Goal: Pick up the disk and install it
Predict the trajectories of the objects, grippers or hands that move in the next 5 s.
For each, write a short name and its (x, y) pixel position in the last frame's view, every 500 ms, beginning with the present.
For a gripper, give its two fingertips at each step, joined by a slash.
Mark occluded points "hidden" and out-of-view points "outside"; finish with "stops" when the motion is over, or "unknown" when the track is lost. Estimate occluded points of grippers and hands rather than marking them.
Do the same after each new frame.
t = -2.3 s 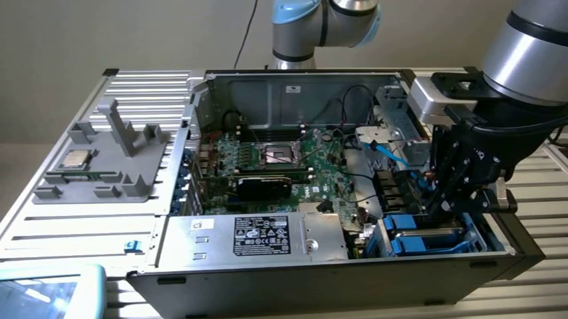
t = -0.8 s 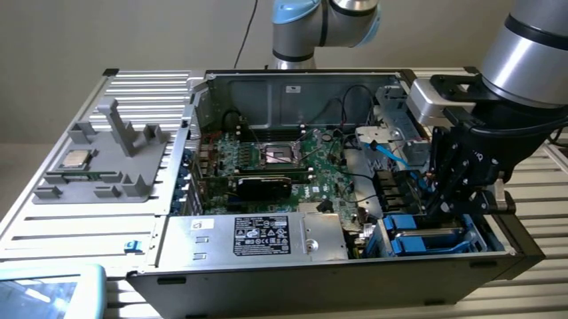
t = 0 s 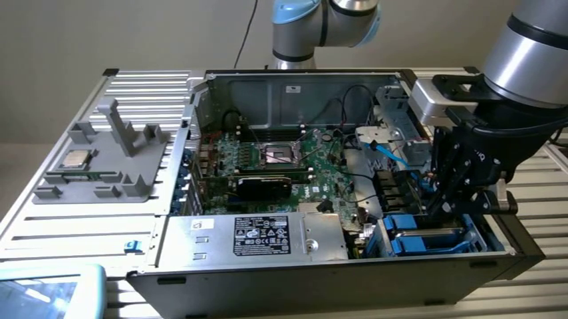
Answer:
gripper: (437, 209)/(439, 213) (436, 210)/(438, 214) (436, 211)/(438, 215) (436, 211)/(438, 215) (435, 210)/(438, 216) (437, 201)/(444, 215) (444, 192)/(452, 205) (452, 181)/(461, 194) (458, 170)/(468, 183) (455, 165)/(464, 178) (447, 164)/(456, 177)

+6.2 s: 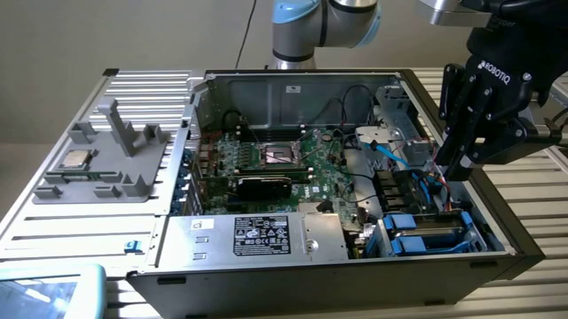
gripper: (446, 164)/(455, 177) (446, 164)/(455, 177) (445, 163)/(454, 175) (441, 159)/(449, 171) (439, 159)/(448, 170) (439, 160)/(448, 172) (439, 163)/(448, 174) (434, 162)/(443, 172) (434, 166)/(443, 176) (432, 171)/(440, 181) (429, 175)/(437, 186)

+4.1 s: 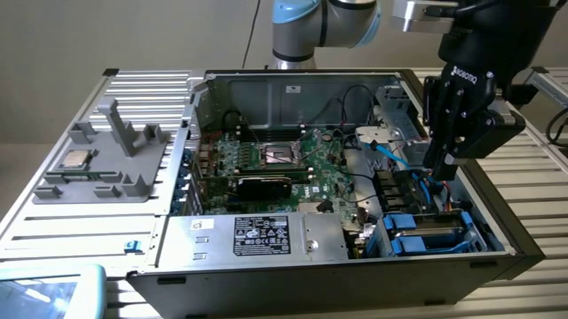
gripper: (434, 167)/(442, 177) (431, 172)/(440, 182) (428, 176)/(436, 186) (425, 179)/(433, 189) (425, 180)/(433, 191) (424, 181)/(432, 191) (425, 181)/(433, 191) (425, 181)/(434, 192) (427, 184)/(431, 189) stops

